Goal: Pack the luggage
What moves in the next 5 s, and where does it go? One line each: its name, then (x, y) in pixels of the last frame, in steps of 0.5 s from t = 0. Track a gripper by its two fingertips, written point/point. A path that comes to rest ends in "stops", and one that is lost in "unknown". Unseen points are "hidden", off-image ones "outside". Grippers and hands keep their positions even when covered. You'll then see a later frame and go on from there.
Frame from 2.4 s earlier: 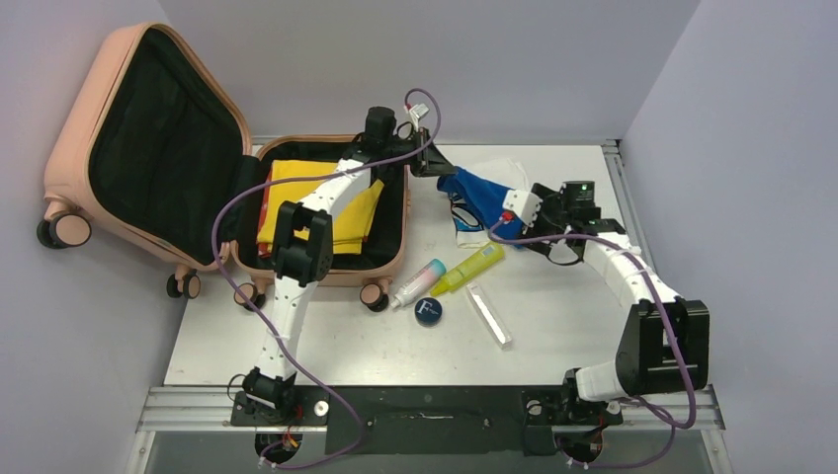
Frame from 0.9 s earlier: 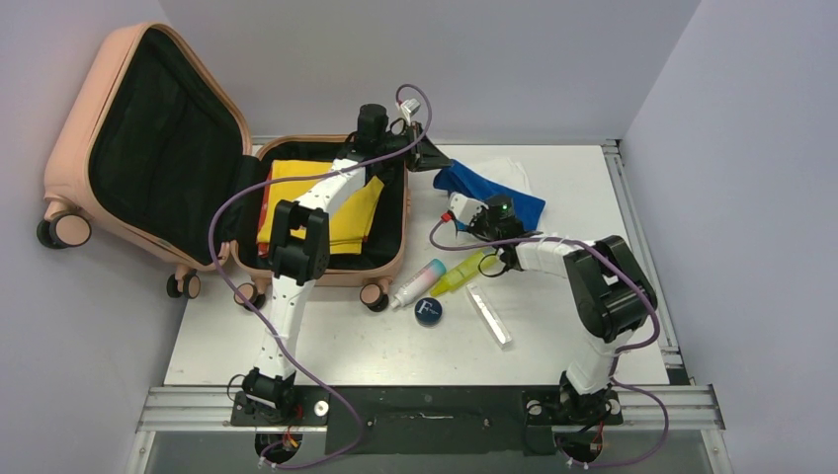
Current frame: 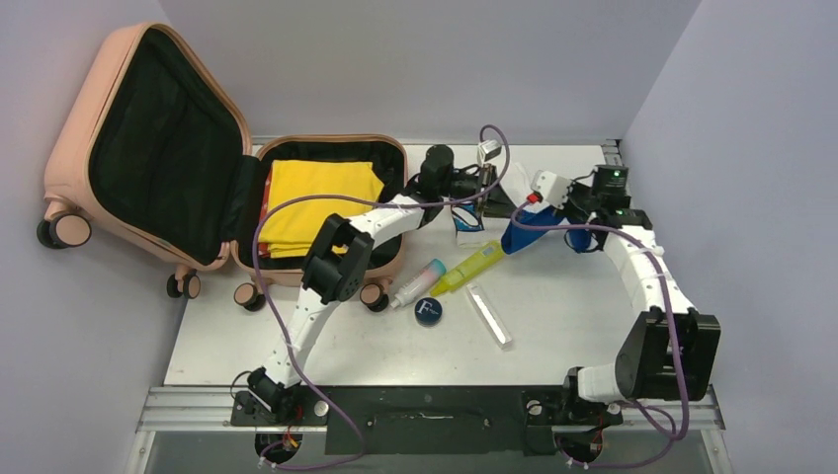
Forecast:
blue cloth: (543, 229) (562, 273) (562, 312) stops
robot's left gripper: (520, 215)/(520, 214) (530, 267)/(530, 267) (513, 311)/(516, 309) (504, 269)/(517, 262) (444, 161)/(472, 170) (438, 175)/(469, 177) (444, 213)/(475, 207) (443, 209)/(472, 200) (458, 208)/(476, 200) (474, 210)/(475, 209) (462, 203)/(464, 202)
robot's right gripper: (576, 203)/(578, 199) (583, 271)/(584, 267) (581, 340)/(578, 316) (576, 297)/(579, 257) (520, 229)/(541, 194) (516, 218)/(541, 188) (514, 214)/(539, 185) (502, 223)/(523, 192) (478, 246)/(489, 211) (513, 224)/(534, 193) (517, 217)/(541, 186)

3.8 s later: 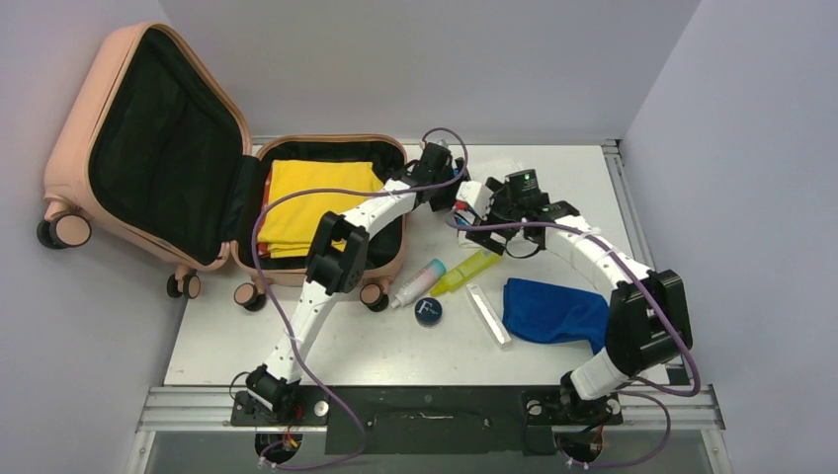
white shirt with blue print: (494, 202) (493, 202) (493, 202) (492, 202) (473, 207) (434, 197) (402, 185) (370, 180) (345, 185) (323, 189) (321, 190)
robot's left gripper: (454, 207)/(477, 198) (469, 211)/(474, 208) (471, 206)/(472, 205) (453, 200)/(455, 199) (440, 197)/(442, 197) (409, 174)/(412, 174) (379, 165)/(381, 166) (320, 174)/(322, 174) (299, 182)/(302, 183) (278, 191)/(281, 192) (261, 175)/(296, 182)
robot's right gripper: (483, 241)/(496, 206) (502, 233)/(520, 201) (516, 217)/(539, 186) (517, 217)/(541, 186) (517, 217)/(541, 186) (517, 220)/(541, 189) stops

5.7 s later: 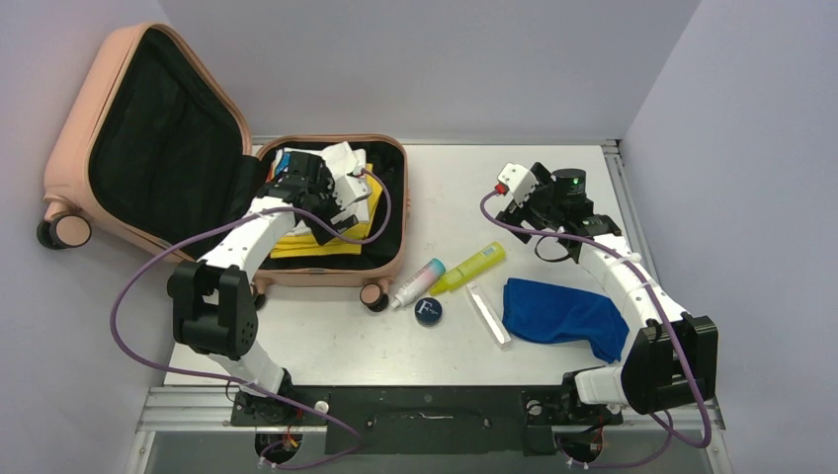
slim white toothbrush case: (488, 316) (488, 316) (488, 316) (488, 316) (488, 316) (488, 316) (488, 316) (488, 316) (487, 310) (484, 301) (482, 296)
robot's left gripper: (315, 201)/(333, 233) (318, 197)/(331, 223) (324, 223)/(325, 225) (320, 225)/(321, 227) (313, 217)/(321, 252) (350, 157)/(372, 193) (370, 157)/(401, 176) (367, 157)/(399, 176) (358, 151)/(393, 166) (358, 150)/(394, 164) (405, 153)/(438, 160)
robot's right gripper: (511, 222)/(534, 189) (511, 222)/(534, 189) (511, 222)/(534, 189) (510, 222)/(533, 189) (510, 224)/(533, 191) (526, 273)/(531, 232) (520, 322)/(514, 281) (527, 343)/(516, 304) (510, 336)/(506, 300) (515, 312)/(515, 308) (526, 256)/(528, 252)

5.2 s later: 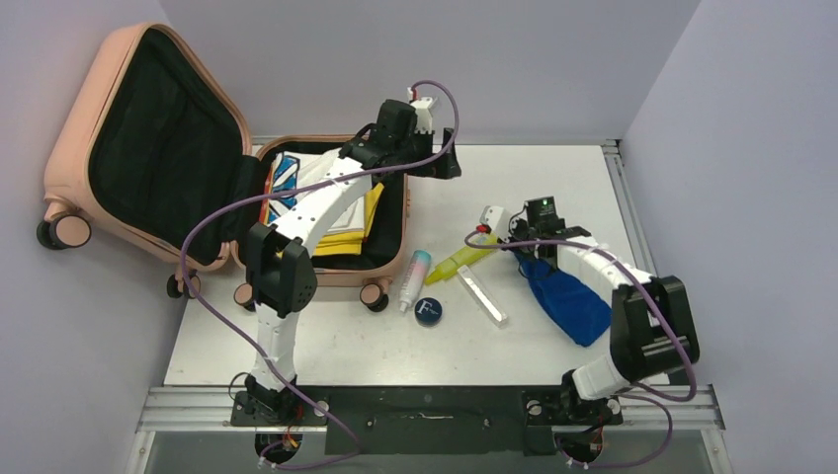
blue cloth: (563, 296) (528, 258) (529, 263) (528, 264) (526, 264) (525, 264) (525, 264) (522, 264) (514, 258) (490, 237) (466, 217)
robot's left gripper: (427, 167)/(459, 170) (408, 170)/(439, 167) (448, 217)/(473, 204) (467, 223)/(484, 202) (470, 225)/(486, 203) (456, 231)/(476, 211) (470, 238)/(491, 217) (476, 236)/(497, 216) (482, 224)/(484, 222) (473, 204)/(475, 204) (440, 199)/(442, 199)
robot's right gripper: (521, 247)/(523, 244) (485, 211)/(487, 207) (485, 221)/(486, 218) (480, 224)/(482, 220) (471, 230)/(472, 227) (475, 225)/(476, 221) (473, 228)/(474, 225) (465, 233)/(466, 229) (467, 245)/(474, 209) (504, 237)/(521, 201) (511, 241)/(532, 208)

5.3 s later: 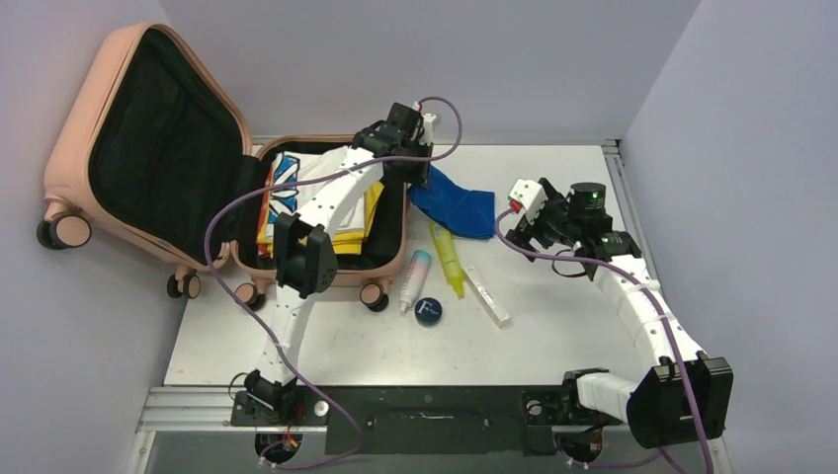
blue cloth: (453, 206) (416, 193) (373, 183) (343, 186) (322, 187) (319, 187) stops
robot's left gripper: (425, 184)/(427, 185) (386, 176)/(388, 177) (329, 168)/(332, 168) (298, 183)/(301, 184) (274, 189)/(277, 189) (251, 189)/(286, 189) (240, 145)/(259, 146) (261, 182)/(263, 182) (260, 179)/(261, 179) (258, 188)/(260, 188) (263, 205)/(264, 205)
robot's right gripper: (511, 239)/(531, 205) (510, 241)/(531, 207) (510, 242)/(530, 208) (510, 242)/(530, 208) (510, 242)/(530, 208) (509, 242)/(529, 209) (509, 242)/(528, 209) (508, 242)/(528, 209) (508, 243)/(528, 209) (508, 243)/(528, 209) (489, 252)/(503, 217)

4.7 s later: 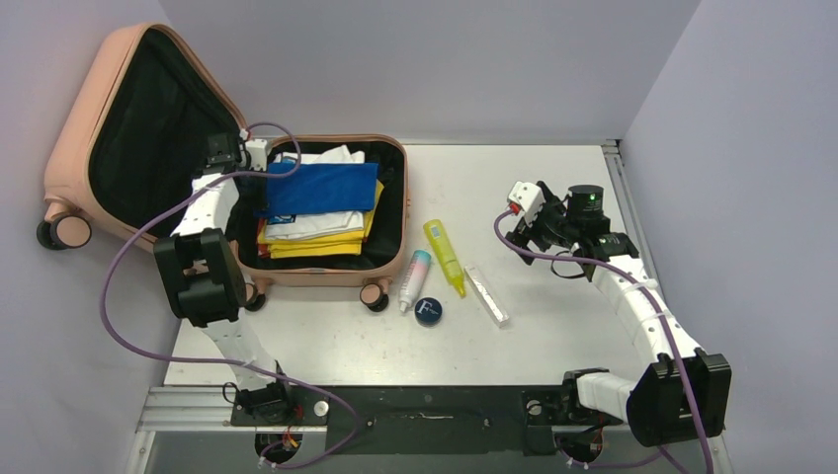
robot's left gripper: (263, 206)/(265, 206) (262, 185)/(265, 185) (279, 152)/(282, 153) (277, 161)/(280, 161) (278, 163)/(281, 163) (260, 152)/(281, 151) (251, 150)/(294, 156) (244, 204)/(287, 210) (253, 213)/(294, 221) (262, 215)/(300, 226) (264, 218)/(301, 230)
robot's right gripper: (506, 244)/(526, 210) (465, 230)/(478, 195) (367, 177)/(380, 158) (351, 203)/(357, 198) (356, 206)/(362, 200) (390, 170)/(400, 154) (475, 237)/(492, 207) (491, 302)/(500, 273) (484, 307)/(492, 278) (492, 289)/(505, 259) (485, 304)/(494, 274)

